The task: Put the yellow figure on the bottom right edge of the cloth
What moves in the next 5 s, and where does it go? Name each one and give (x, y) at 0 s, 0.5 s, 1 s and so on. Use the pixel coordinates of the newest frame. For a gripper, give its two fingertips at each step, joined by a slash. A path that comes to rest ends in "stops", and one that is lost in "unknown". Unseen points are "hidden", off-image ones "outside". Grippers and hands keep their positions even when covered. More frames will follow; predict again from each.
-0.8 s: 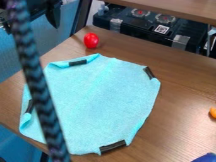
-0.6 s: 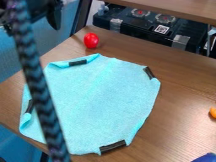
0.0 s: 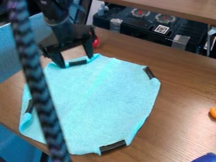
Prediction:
orange-yellow toy shrimp: (215, 112) (215, 112) (215, 112) (215, 112) (215, 112) (215, 112) (214, 111) (213, 113) (176, 96) (131, 73) (105, 67)
black robot gripper: (64, 68)/(90, 59) (112, 73)/(140, 67) (159, 80)/(190, 75) (190, 88)/(214, 84) outside outside (214, 108)/(215, 105) (209, 111)/(215, 108) (170, 96)/(184, 93) (124, 75)/(143, 73) (98, 69)/(117, 66)

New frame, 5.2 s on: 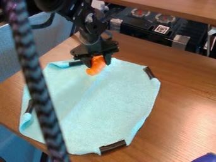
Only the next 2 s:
orange-yellow toy shrimp: (97, 66) (95, 73) (102, 98) (98, 118) (98, 126)
black robot gripper: (90, 68)/(108, 65) (88, 75)/(106, 73) (95, 98)/(116, 99) (92, 116)/(113, 120) (87, 122)/(113, 128)

